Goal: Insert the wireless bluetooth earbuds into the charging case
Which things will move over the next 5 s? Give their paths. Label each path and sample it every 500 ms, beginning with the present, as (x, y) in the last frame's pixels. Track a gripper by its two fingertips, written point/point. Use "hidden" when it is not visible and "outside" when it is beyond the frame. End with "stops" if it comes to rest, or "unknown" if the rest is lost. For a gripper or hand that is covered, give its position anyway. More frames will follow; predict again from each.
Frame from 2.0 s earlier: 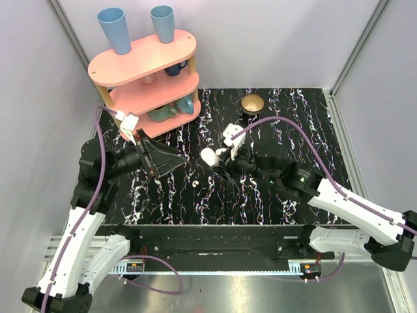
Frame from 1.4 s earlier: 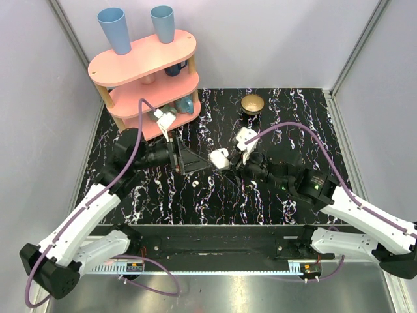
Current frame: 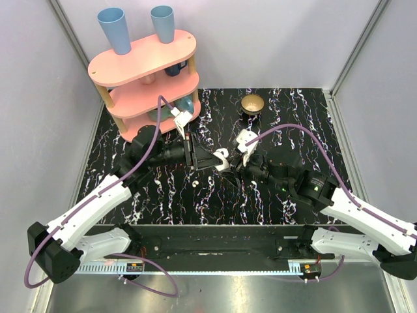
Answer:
white oval charging case: (220, 162) (206, 156) (194, 152) (192, 153) (190, 153) (191, 153) (192, 153) (193, 152) (195, 151) (195, 155) (194, 154)
left gripper: (218, 158)/(223, 164) (203, 153)/(209, 159) (191, 150)/(197, 156) (189, 151)/(195, 157) (187, 152)/(192, 159) (187, 151)/(193, 159) (188, 151)/(194, 159) (189, 150)/(195, 158) (191, 149)/(198, 158) (192, 153)/(203, 164) (190, 153)/(202, 166)
right gripper: (220, 172)/(231, 161) (219, 171)/(234, 157) (215, 167)/(228, 155) (208, 163)/(214, 151) (201, 160)/(201, 147) (197, 159)/(194, 147) (196, 159)/(193, 149) (197, 157)/(193, 148) (198, 155)/(195, 147) (197, 158)/(194, 151) (197, 157)/(194, 151)

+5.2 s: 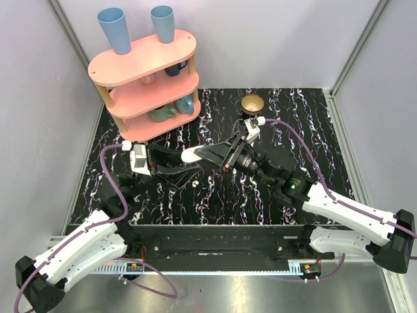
white oval charging case: (194, 154) (194, 154) (194, 153) (194, 153) (194, 153) (195, 153) (201, 151) (210, 150) (221, 162) (248, 187) hidden
left gripper: (190, 153)/(202, 168) (189, 151)/(199, 164) (190, 149)/(200, 162) (191, 149)/(201, 161) (191, 149)/(200, 160) (191, 149)/(200, 161) (185, 150)/(197, 169) (177, 153)/(189, 174) (178, 150)/(192, 166) (167, 147)/(183, 158) (169, 148)/(185, 159)
right gripper: (197, 157)/(194, 151) (198, 157)/(195, 151) (198, 157)/(195, 150) (198, 156)/(195, 149) (198, 156)/(195, 149) (200, 156)/(197, 149) (206, 155)/(203, 148) (214, 154)/(211, 147) (223, 166)/(220, 159) (245, 191)/(245, 182) (241, 189)/(241, 180)

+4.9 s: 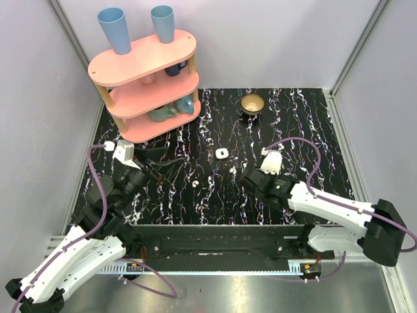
right gripper: (242, 188)/(242, 179) (232, 194)/(233, 185) (225, 201)/(226, 192) (229, 203)/(230, 193) (233, 202)/(234, 193) (237, 203)/(238, 194) (237, 205)/(238, 195) (237, 205)/(239, 195) (240, 206)/(246, 197) (251, 209)/(246, 199) (251, 205)/(244, 197)

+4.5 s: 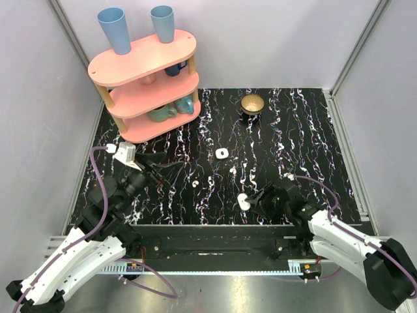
white oval charging case: (244, 202) (244, 202) (244, 202) (237, 202) (228, 201) (223, 200) hidden hidden hidden (217, 200) (217, 200)
left gripper: (167, 153)/(184, 162) (167, 153)/(184, 162) (167, 153)/(184, 162) (167, 153)/(184, 162) (167, 153)/(184, 162) (164, 155)/(182, 162) (150, 163)/(168, 160) (143, 164)/(162, 160) stops
right gripper: (251, 209)/(246, 199) (251, 205)/(244, 197) (252, 205)/(244, 199) (243, 206)/(236, 200) (233, 205)/(226, 201) (224, 205)/(217, 198) (206, 204)/(200, 197) (201, 207)/(194, 200) (199, 208)/(192, 201) (216, 199)/(203, 198) (221, 199)/(209, 200)

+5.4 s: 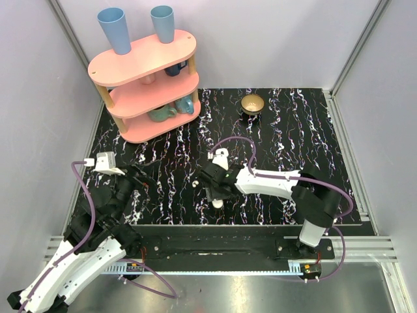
white oval charging case: (217, 200) (221, 198) (221, 198) (221, 198) (221, 199) (223, 205) (223, 207) (223, 207) (223, 207) hidden hidden
left gripper: (142, 164)/(160, 160) (146, 162)/(164, 159) (153, 156)/(169, 154) (158, 152)/(173, 150) (163, 147)/(177, 146) (163, 147)/(177, 147) (165, 146)/(178, 148) (163, 149)/(177, 149) stops
right gripper: (221, 199)/(209, 200) (227, 194)/(217, 195) (229, 192)/(220, 193) (230, 191)/(221, 191) (231, 191)/(223, 190) (234, 197)/(227, 195) (233, 197)/(226, 187) (232, 206)/(224, 195) (231, 213)/(221, 202) (225, 217)/(215, 206) (220, 216)/(210, 206)

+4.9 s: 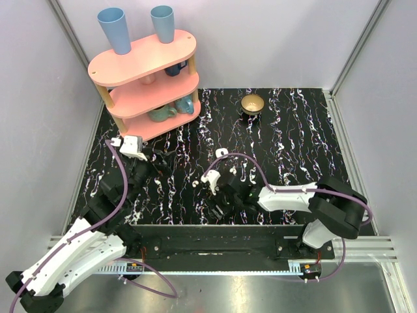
white oval charging case: hidden (220, 206) (225, 207) hidden hidden hidden hidden (217, 181) (218, 179) (218, 179) hidden
left gripper: (162, 152)/(176, 152) (162, 152)/(176, 152) (161, 152)/(176, 152) (163, 152)/(178, 153) (164, 153)/(180, 156) (162, 155)/(179, 158) (165, 156)/(182, 159) (170, 151)/(187, 156) (196, 159)/(209, 167) (211, 169)/(219, 175) (216, 173)/(221, 182)
right gripper: (220, 218)/(209, 206) (222, 206)/(214, 209) (227, 209)/(220, 213) (226, 213)/(219, 217) (226, 215)/(218, 218) (229, 217)/(220, 220) (231, 217)/(223, 220) (220, 191)/(224, 183) (220, 187)/(225, 179) stops

